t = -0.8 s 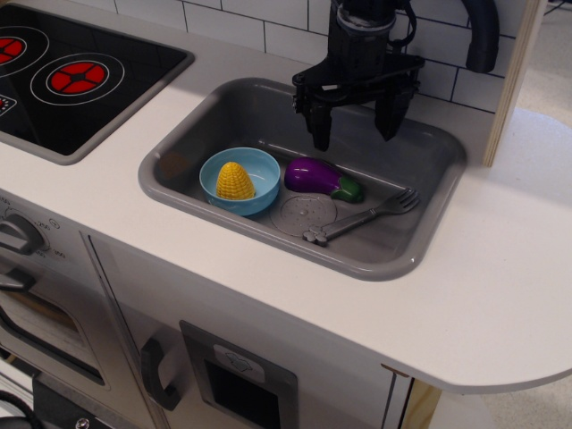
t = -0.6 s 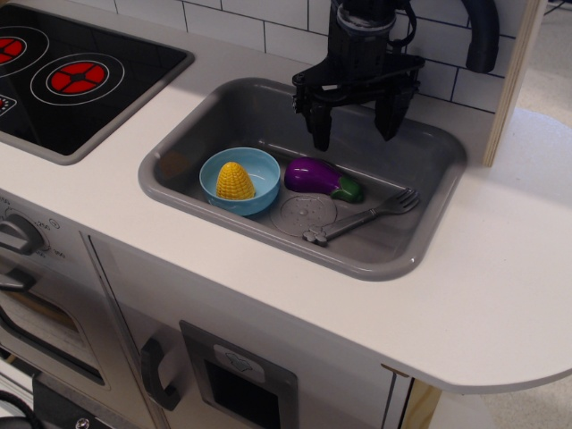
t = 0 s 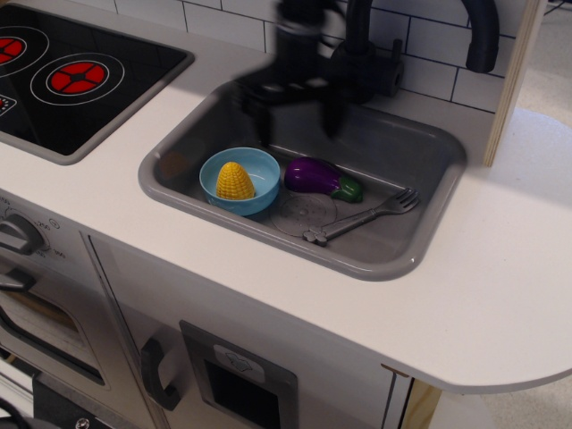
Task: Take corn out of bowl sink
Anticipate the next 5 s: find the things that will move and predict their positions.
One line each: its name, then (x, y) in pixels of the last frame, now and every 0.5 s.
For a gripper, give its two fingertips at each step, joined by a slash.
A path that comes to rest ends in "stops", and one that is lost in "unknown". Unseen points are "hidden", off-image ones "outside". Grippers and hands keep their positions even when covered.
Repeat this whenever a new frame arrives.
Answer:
yellow toy corn: (235, 182) (235, 182) (235, 182) (235, 182) (235, 181) (237, 178) (239, 178) (240, 170) (255, 146) (304, 173) (319, 200)
black robot gripper: (265, 146)/(332, 138) (215, 146)/(277, 130) (189, 152)/(248, 130) (196, 165)/(252, 139) (203, 175)/(255, 149) (216, 184)/(265, 159) (225, 183)/(262, 164) (228, 172)/(254, 158) (241, 144)/(269, 131) (288, 172)/(319, 156) (297, 199)/(336, 181)

